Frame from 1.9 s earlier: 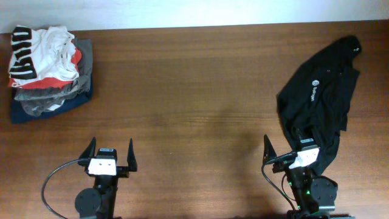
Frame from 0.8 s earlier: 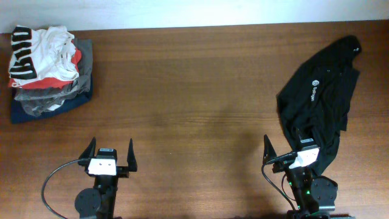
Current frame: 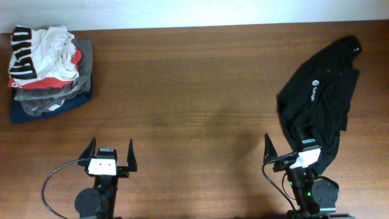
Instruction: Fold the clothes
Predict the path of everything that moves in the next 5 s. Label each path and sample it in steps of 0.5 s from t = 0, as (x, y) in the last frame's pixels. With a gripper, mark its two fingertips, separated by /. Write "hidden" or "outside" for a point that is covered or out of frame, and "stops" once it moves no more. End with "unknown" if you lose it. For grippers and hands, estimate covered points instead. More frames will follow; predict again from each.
black t-shirt: (318, 103) (318, 103) (318, 103) (318, 103) (318, 103) (318, 103) (318, 103) (316, 104) (298, 108) (237, 114) (224, 100)
robot's left gripper: (96, 139)/(130, 140) (102, 132)/(136, 138) (99, 105)/(134, 113) (124, 81)/(151, 87) (145, 82)/(168, 90) (144, 81)/(168, 89) (145, 82)/(167, 90) (150, 79)/(164, 85) (148, 73)/(163, 79) (115, 74)/(133, 79) (111, 80)/(128, 84)
robot's right gripper: (267, 134)/(297, 128) (272, 128)/(303, 123) (278, 90)/(311, 89) (301, 79)/(328, 89) (305, 110)/(324, 126) (300, 118)/(316, 129) (308, 126)/(308, 126) (301, 110)/(301, 110) (257, 61)/(257, 61) (195, 61)/(195, 61) (180, 55)/(180, 55)

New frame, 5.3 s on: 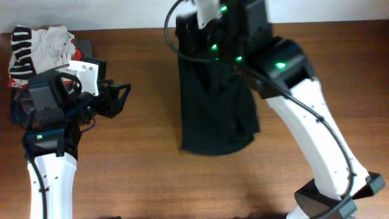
black t-shirt: (216, 91) (206, 85) (196, 78) (196, 79) (199, 79) (199, 79) (199, 79) (201, 77) (203, 68) (208, 67) (214, 87)
robot's left gripper: (114, 82)/(129, 86) (151, 92)/(165, 102) (160, 94)/(174, 107) (167, 96)/(178, 109) (169, 100)/(180, 112) (173, 103)/(182, 114) (177, 109)/(183, 115) (187, 114)/(187, 114) (149, 75)/(149, 75) (108, 37)/(109, 37) (78, 49)/(78, 49)
robot's right gripper: (181, 17)/(181, 17) (200, 9)/(200, 9) (201, 14)/(201, 14) (206, 17)/(207, 17) (212, 16)/(213, 16) (212, 17)/(212, 17) (212, 17)/(212, 17) (212, 19)/(213, 19) (249, 14)/(250, 14) (312, 17)/(313, 17) (344, 51)/(344, 51)

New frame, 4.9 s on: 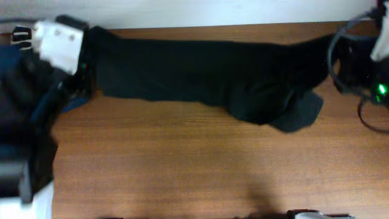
black t-shirt: (216, 76) (207, 131) (214, 111) (206, 95) (202, 92) (203, 91) (202, 91) (202, 91) (202, 91) (204, 91) (207, 91)
robot's left gripper: (84, 42)/(85, 42) (63, 74)/(63, 74) (88, 52)/(88, 52) (115, 50)/(115, 50) (139, 43)/(139, 43) (142, 38)/(150, 40) (122, 58)/(147, 62) (122, 70)/(149, 73) stops
robot's right gripper: (337, 41)/(338, 41) (380, 96)/(381, 96) (347, 70)/(348, 70) (289, 38)/(289, 38) (264, 28)/(264, 28) (247, 21)/(258, 20) (249, 38)/(272, 41) (270, 65)/(292, 71) (266, 91)/(285, 96) (264, 100)/(273, 102) (281, 97)/(287, 99)

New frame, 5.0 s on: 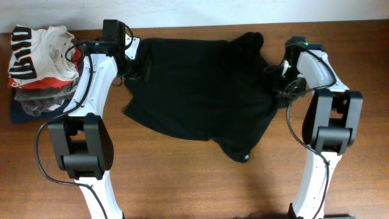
robot's left gripper: (123, 71)/(149, 74) (117, 78)/(144, 81) (94, 82)/(127, 80) (103, 107)/(134, 105) (116, 112)/(142, 115) (126, 108)/(146, 110) (133, 114)/(146, 115) (140, 121)/(140, 121) (135, 109)/(135, 109) (136, 110)/(136, 110) (123, 108)/(123, 108)
robot's right gripper: (279, 98)/(286, 99) (282, 88)/(302, 94) (291, 72)/(320, 79) (267, 105)/(293, 107) (255, 144)/(277, 147) (254, 149)/(273, 153) (254, 152)/(274, 155) (254, 158)/(272, 161) (251, 162)/(263, 164) (247, 153)/(258, 154) (268, 156)/(269, 157)

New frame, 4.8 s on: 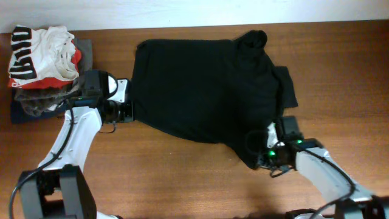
black t-shirt: (211, 92) (211, 94) (211, 97) (207, 94) (205, 93) (205, 95) (205, 98) (205, 100) (205, 100) (209, 103) (210, 103)
robot's left gripper: (133, 113)/(133, 113) (111, 107)/(111, 107) (110, 109)/(110, 109) (109, 97)/(109, 97) (112, 94)/(112, 94) (114, 102)/(114, 102) (105, 94)/(105, 94) (104, 99)/(104, 99) (110, 103)/(110, 103) (120, 98)/(120, 98) (129, 102)/(129, 102)
robot's right gripper: (257, 161)/(258, 161) (280, 151)/(281, 151) (281, 141)/(282, 141) (279, 113)/(279, 113) (277, 106)/(277, 106) (280, 130)/(280, 130) (291, 128)/(292, 129) (292, 140)/(293, 140) (288, 128)/(288, 128) (280, 123)/(281, 123) (276, 121)/(276, 121)

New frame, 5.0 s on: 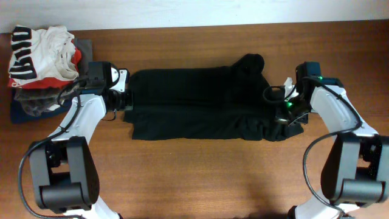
robot's left gripper: (129, 102)/(129, 102) (129, 94)/(129, 94) (123, 96)/(138, 96) (136, 106)/(145, 106) (139, 110)/(143, 110) (140, 109)/(145, 110) (142, 110)/(142, 110) (137, 86)/(137, 86) (133, 85)/(133, 85) (120, 92)/(120, 92) (114, 94)/(114, 94)
robot's right gripper: (276, 121)/(276, 121) (275, 120)/(275, 121) (275, 120)/(275, 120) (275, 120)/(275, 120) (275, 120)/(275, 120) (275, 120)/(275, 120) (275, 120)/(275, 120) (275, 120)/(275, 120) (279, 120)/(280, 120) (294, 127)/(295, 127) (296, 129)/(296, 129)

